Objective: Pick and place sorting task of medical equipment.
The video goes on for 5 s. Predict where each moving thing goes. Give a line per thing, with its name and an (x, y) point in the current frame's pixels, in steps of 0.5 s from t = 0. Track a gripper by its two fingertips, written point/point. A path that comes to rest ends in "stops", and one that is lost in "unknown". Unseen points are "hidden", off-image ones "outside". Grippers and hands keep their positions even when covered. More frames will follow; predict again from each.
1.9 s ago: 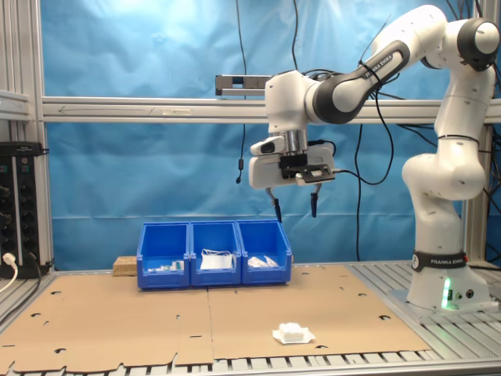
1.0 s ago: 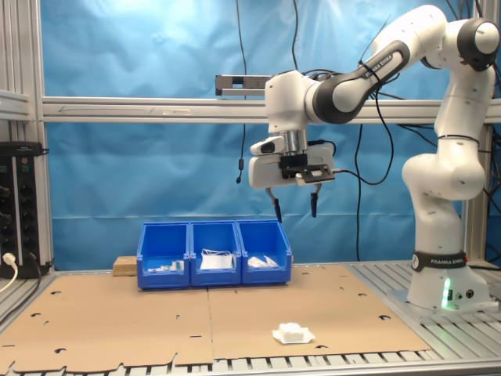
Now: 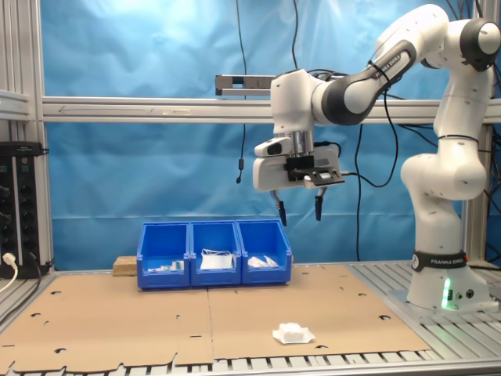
gripper: (285, 225)/(317, 220) (284, 249)/(316, 242) (276, 277)/(309, 271) (273, 294)/(305, 288) (272, 307)/(305, 300) (276, 318)/(308, 312) (275, 325)/(308, 320) (274, 330)/(307, 325) (272, 332)/(305, 328) stops

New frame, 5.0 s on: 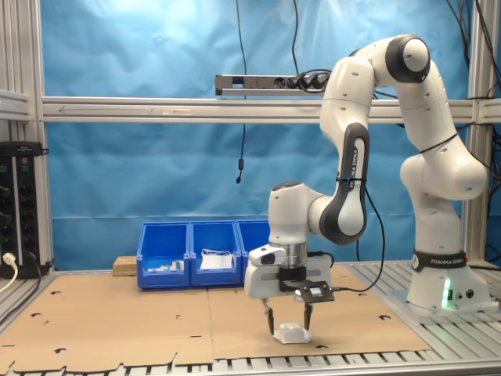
white wrapped gauze packet: (294, 334) (294, 334) (293, 334) (293, 333) (291, 327) (273, 293) (254, 254) (254, 242) (255, 231) (260, 226) (265, 223)
gripper: (272, 333)/(305, 329) (273, 333)/(305, 329) (274, 333)/(306, 329) (282, 331)/(297, 330) (284, 325)/(288, 325) (267, 292)/(271, 292) (249, 254)/(253, 255) (244, 236)/(248, 238) (254, 230)/(257, 231) (260, 224)/(263, 225) (266, 222)/(269, 223)

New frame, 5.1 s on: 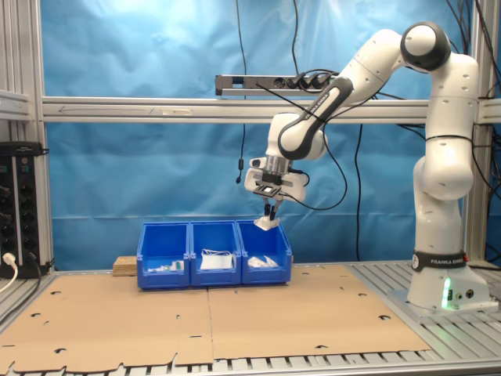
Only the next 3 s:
white wrapped gauze packet: (266, 222) (267, 222) (263, 234) (259, 246) (255, 258) stops
gripper: (267, 222)/(270, 223) (267, 222)/(270, 222) (266, 221)/(270, 222) (257, 218)/(277, 224) (244, 216)/(268, 223) (239, 208)/(269, 214) (254, 186)/(286, 189)

